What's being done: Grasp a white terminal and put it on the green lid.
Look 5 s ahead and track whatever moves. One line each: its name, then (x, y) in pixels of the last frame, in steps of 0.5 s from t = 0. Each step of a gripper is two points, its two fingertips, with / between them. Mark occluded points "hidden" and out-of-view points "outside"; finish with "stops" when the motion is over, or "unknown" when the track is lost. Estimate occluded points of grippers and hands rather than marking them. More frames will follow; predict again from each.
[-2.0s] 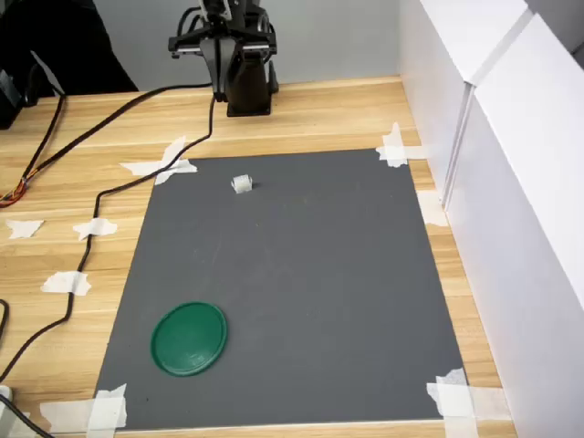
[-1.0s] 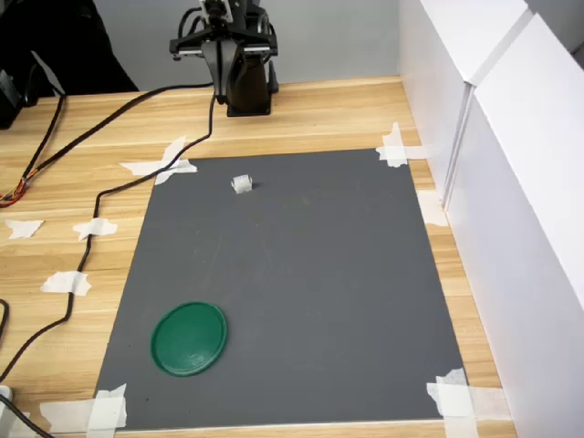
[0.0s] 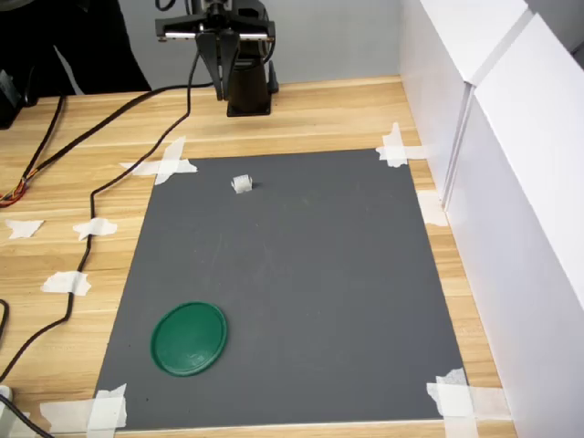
gripper: (225, 102)/(225, 102) (240, 97)/(227, 100) (236, 97)/(181, 107) (223, 123)/(169, 137) (230, 139)/(180, 159) (234, 152)/(187, 173) (236, 169)/(190, 190) (236, 173)/(191, 194) (236, 170)/(191, 191) (259, 161)/(213, 181) (260, 155)/(215, 174)

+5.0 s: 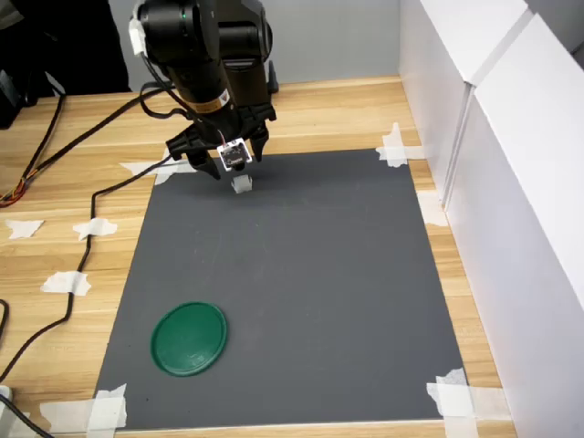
white terminal: (242, 184) (242, 184) (242, 184) (241, 187) (226, 215) (186, 303) (184, 323) (183, 332) stops
gripper: (260, 155)/(215, 174) (264, 169)/(219, 188) (262, 172)/(225, 188) (253, 176)/(234, 184) (240, 196)/(216, 206) (200, 295)/(171, 306) (198, 320)/(169, 330) (204, 318)/(162, 334) (193, 276)/(134, 288) (135, 135)/(134, 135) (186, 81)/(186, 81)

